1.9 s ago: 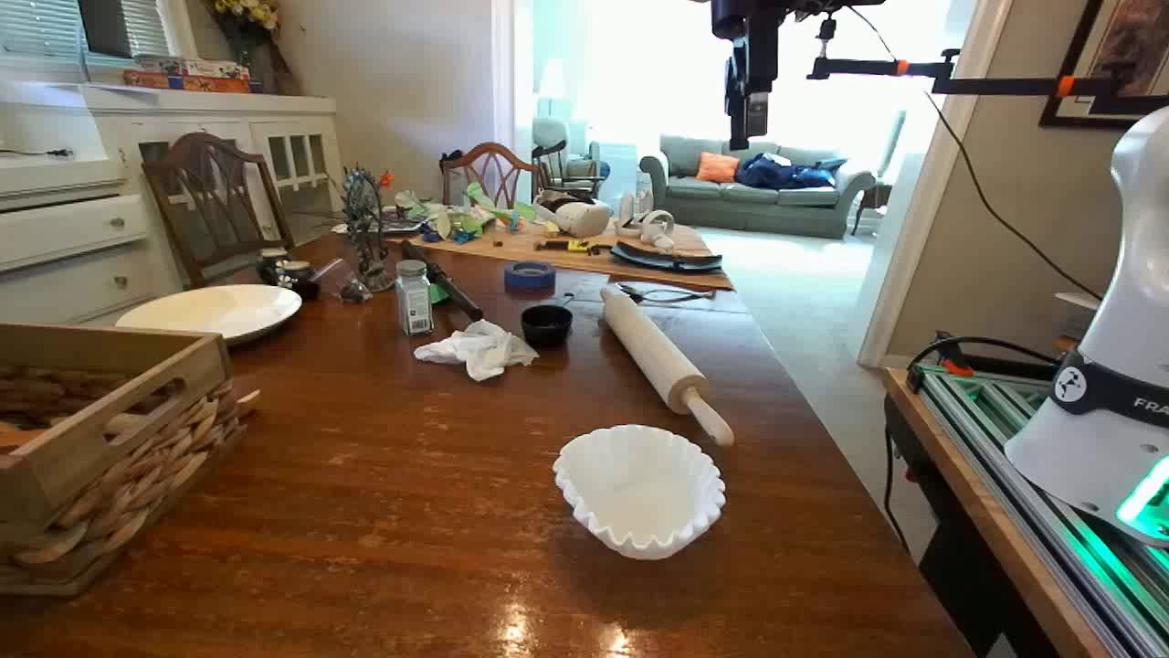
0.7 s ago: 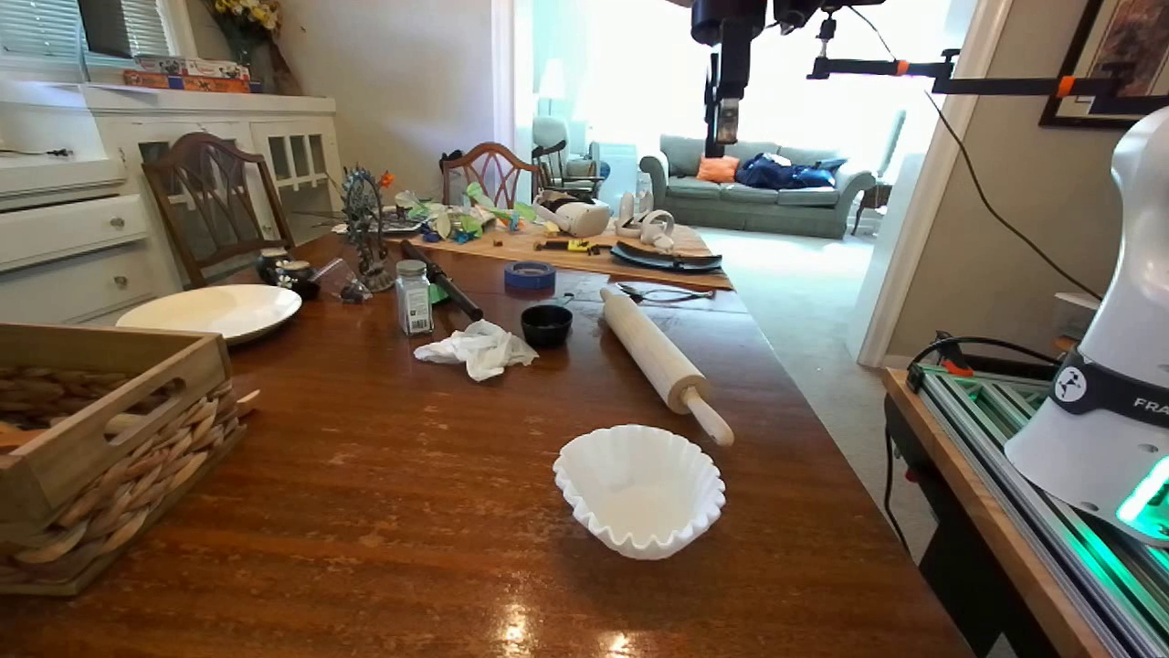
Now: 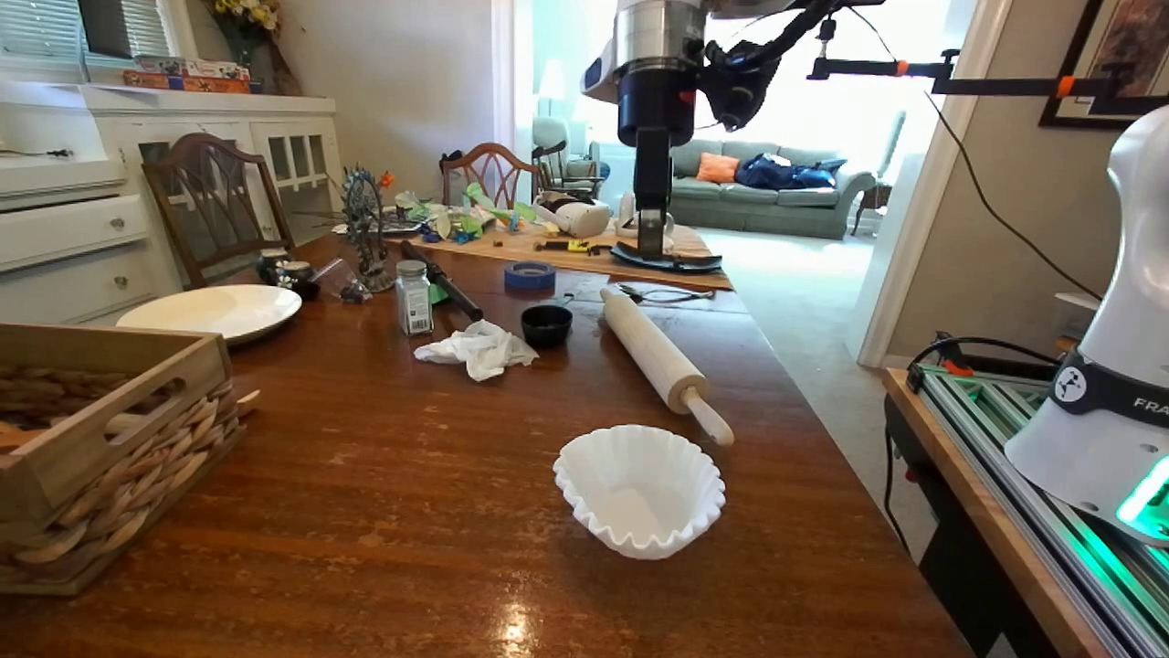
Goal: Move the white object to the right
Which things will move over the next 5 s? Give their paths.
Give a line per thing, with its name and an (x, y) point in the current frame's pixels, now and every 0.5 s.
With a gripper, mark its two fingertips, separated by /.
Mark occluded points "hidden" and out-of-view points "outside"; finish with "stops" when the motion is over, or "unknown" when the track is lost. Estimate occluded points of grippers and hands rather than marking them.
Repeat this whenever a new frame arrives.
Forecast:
white paper coffee filter: (639, 490) (639, 490) (639, 490) (639, 490) (639, 490) (639, 490) (639, 491) (643, 497) (650, 487) (654, 416) (661, 345)
gripper: (653, 260)/(652, 256) (645, 325)/(646, 336) (625, 350)/(621, 372) (624, 350)/(620, 372) (621, 359)/(618, 381) (614, 404)/(614, 434) (610, 429)/(614, 453) (610, 446)/(611, 450) (609, 447)/(610, 447) (633, 370)/(633, 370) (658, 293)/(657, 293)

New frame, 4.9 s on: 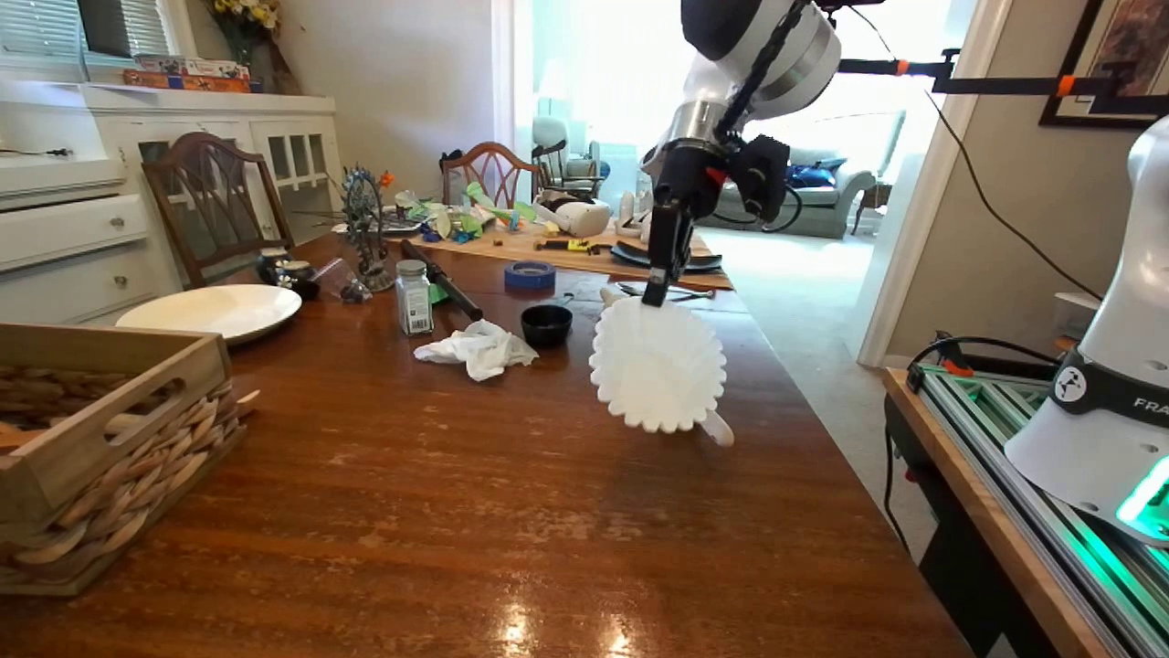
white paper coffee filter: (658, 364) (670, 292) (686, 268) (681, 294) (686, 311) (689, 317) (679, 311) (673, 301) (674, 276) (669, 274) (663, 272)
gripper: (654, 310)/(654, 309) (673, 257)/(673, 256) (693, 238)/(693, 238) (689, 275)/(689, 275) (686, 301)/(686, 300) (702, 296)/(702, 296) (683, 294)/(682, 293) (681, 286)/(667, 279) (684, 232)/(661, 235) (689, 221)/(674, 239) (684, 223)/(671, 242)

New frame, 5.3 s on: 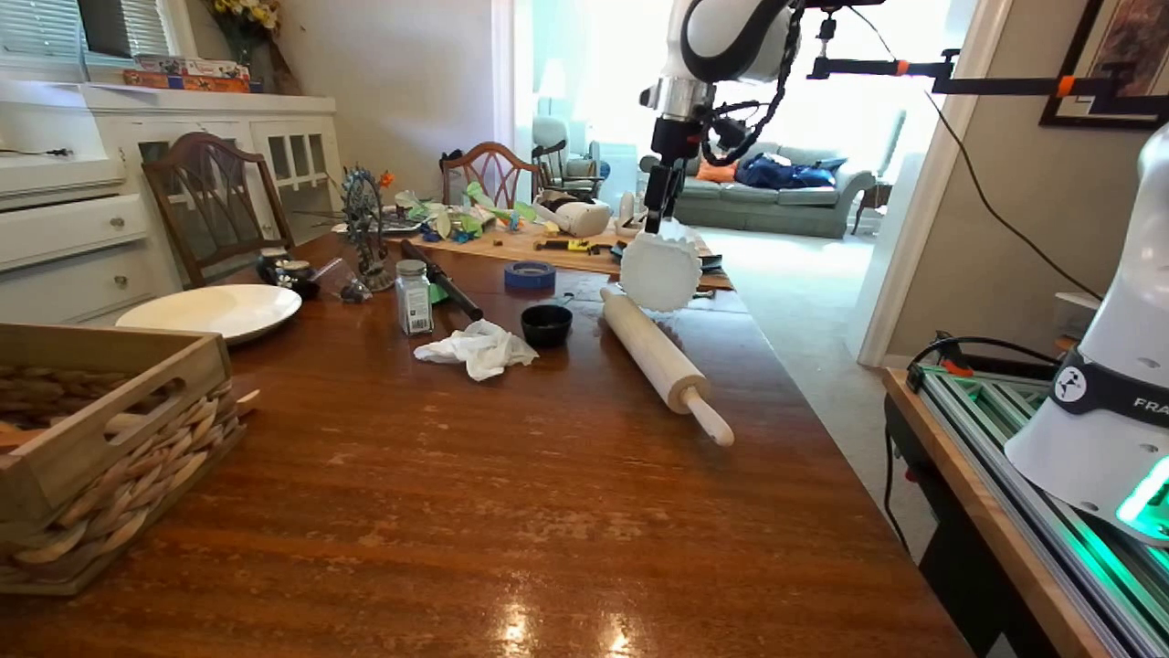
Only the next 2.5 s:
white paper coffee filter: (659, 271) (664, 278) (678, 281) (656, 298) stops
gripper: (664, 221)/(652, 234) (672, 237)/(663, 232) (697, 276)/(692, 261) (683, 264)/(664, 264) (677, 241)/(659, 252) (703, 173)/(693, 181)

